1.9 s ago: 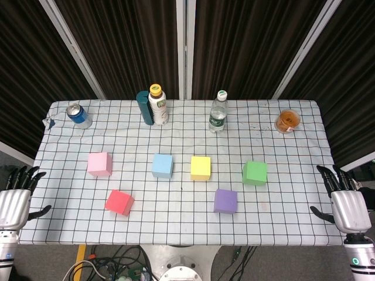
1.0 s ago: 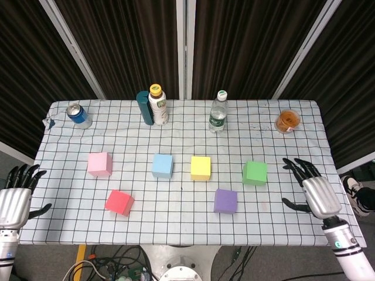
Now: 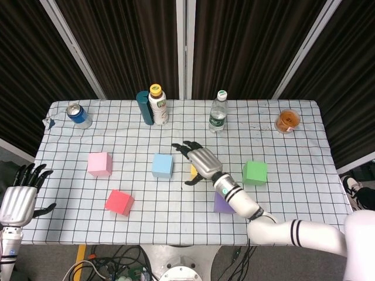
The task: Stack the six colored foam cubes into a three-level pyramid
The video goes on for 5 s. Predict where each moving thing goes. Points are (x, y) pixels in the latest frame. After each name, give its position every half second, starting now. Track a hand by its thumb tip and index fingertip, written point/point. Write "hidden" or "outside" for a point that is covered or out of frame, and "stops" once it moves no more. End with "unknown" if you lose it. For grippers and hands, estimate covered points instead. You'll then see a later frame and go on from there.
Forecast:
light blue foam cube: (162, 166) (162, 166) (161, 164) (170, 165) (176, 166) stops
pink foam cube: (100, 164) (100, 164) (100, 164) (100, 164) (100, 164) (100, 164) (100, 164) (100, 163) (103, 160) (127, 154) (141, 160)
left robot hand: (56, 204)/(52, 171) (54, 205)/(51, 172) (54, 205)/(50, 172) (56, 205)/(53, 172) (58, 204)/(56, 170) (67, 195)/(67, 162) (87, 177)/(93, 147) (97, 175)/(103, 147) (103, 170)/(108, 147) (126, 164)/(132, 141) (140, 169)/(147, 146)
right robot hand: (185, 183)/(172, 145) (170, 180)/(158, 145) (165, 174)/(155, 143) (174, 174)/(163, 145) (180, 174)/(168, 146) (196, 171)/(185, 140) (253, 160)/(248, 124) (271, 170)/(268, 134) (272, 174)/(270, 138) (278, 173)/(277, 136) (280, 173)/(280, 137)

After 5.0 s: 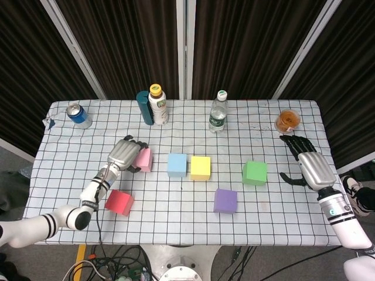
pink foam cube: (141, 160) (152, 162) (155, 165) (156, 164) (156, 164) (156, 164) (158, 164) stops
left robot hand: (140, 169)/(147, 146) (151, 170)/(158, 148) (154, 174)/(163, 150) (152, 175)/(163, 148) (151, 172)/(161, 151) (152, 173)/(161, 151) (154, 173)/(162, 152) (155, 173)/(163, 151) (155, 174)/(167, 147) (141, 171)/(151, 141) (105, 170)/(108, 136)
right robot hand: (280, 173)/(280, 137) (284, 174)/(284, 137) (285, 174)/(285, 138) (285, 174)/(286, 138) (284, 174)/(285, 138) (285, 174)/(286, 138) (286, 174)/(288, 138) (288, 174)/(290, 138) (288, 174)/(290, 138) (272, 180)/(271, 143) (231, 184)/(227, 146)

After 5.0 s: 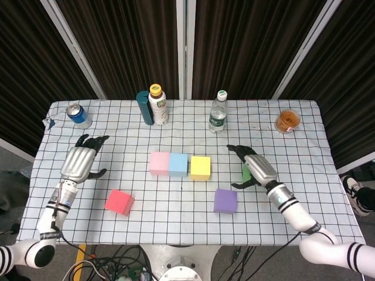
yellow foam cube: (200, 168) (200, 168) (200, 168) (200, 165) (197, 166) (196, 164) (194, 165) stops
left robot hand: (105, 170)/(108, 136) (98, 169)/(97, 135) (96, 170)/(94, 135) (95, 169)/(94, 133) (94, 169)/(93, 133) (94, 170)/(93, 134) (94, 169)/(92, 134) (93, 169)/(92, 134) (92, 170)/(92, 135) (93, 187)/(100, 155) (101, 207)/(115, 177)
right robot hand: (231, 184)/(227, 146) (203, 180)/(196, 146) (203, 179)/(195, 145) (202, 175)/(196, 142) (198, 175)/(192, 142) (198, 174)/(192, 142) (196, 175)/(189, 143) (194, 176)/(186, 145) (199, 174)/(192, 141) (246, 164)/(245, 126) (264, 172)/(265, 132)

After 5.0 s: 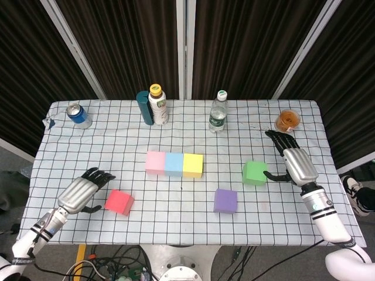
red foam cube: (120, 203) (120, 203) (122, 181) (140, 159) (153, 155) (158, 157) (159, 157) (159, 157) (159, 157) stops
left robot hand: (101, 207)/(115, 177) (110, 214)/(125, 188) (117, 191)/(122, 168) (134, 169)/(140, 145) (149, 165)/(155, 141) (154, 165)/(160, 142) (155, 166)/(162, 141) (155, 168)/(165, 137) (156, 167)/(164, 142) stops
right robot hand: (264, 172)/(265, 132) (262, 174)/(264, 135) (265, 173)/(267, 133) (267, 172)/(270, 132) (271, 172)/(275, 132) (272, 172)/(276, 132) stops

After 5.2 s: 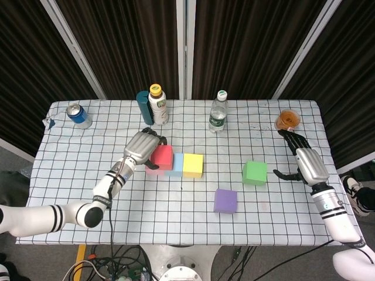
green foam cube: (255, 173) (255, 173) (255, 173) (255, 173) (255, 173) (255, 173) (251, 169) (231, 162) (204, 157) (190, 157) (186, 157)
left robot hand: (158, 167)/(166, 144) (158, 167)/(166, 144) (156, 168)/(168, 139) (138, 164)/(144, 127) (117, 169)/(119, 132) (115, 169)/(116, 131) (101, 166)/(100, 128) (83, 169)/(78, 132) (78, 179)/(73, 142) (81, 184)/(78, 147) (81, 186)/(77, 150)
right robot hand: (274, 170)/(278, 131) (274, 170)/(278, 131) (274, 171)/(278, 132) (276, 181)/(279, 143) (262, 186)/(262, 149) (257, 185)/(251, 149) (251, 180)/(244, 144) (232, 173)/(223, 135) (204, 168)/(192, 130) (190, 168)/(177, 132) (187, 167)/(174, 132)

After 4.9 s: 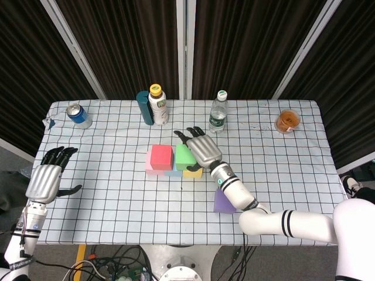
purple foam cube: (226, 201) (226, 201) (226, 201) (226, 201) (226, 201) (226, 201) (226, 201) (226, 201) (226, 201) (223, 198) (214, 183)
left robot hand: (81, 186)/(77, 149) (81, 187)/(77, 150) (81, 187)/(77, 150) (80, 187)/(76, 150) (80, 187)/(76, 150) (81, 188)/(76, 151) (80, 187)/(76, 151) (78, 186)/(73, 150) stops
right robot hand: (187, 167)/(175, 132) (186, 168)/(173, 132) (184, 168)/(171, 133) (184, 168)/(171, 133) (183, 168)/(171, 133) (184, 170)/(171, 135) (198, 180)/(186, 143) (230, 201)/(223, 161) (238, 215)/(231, 175) (228, 211)/(220, 174) (220, 196)/(212, 157)

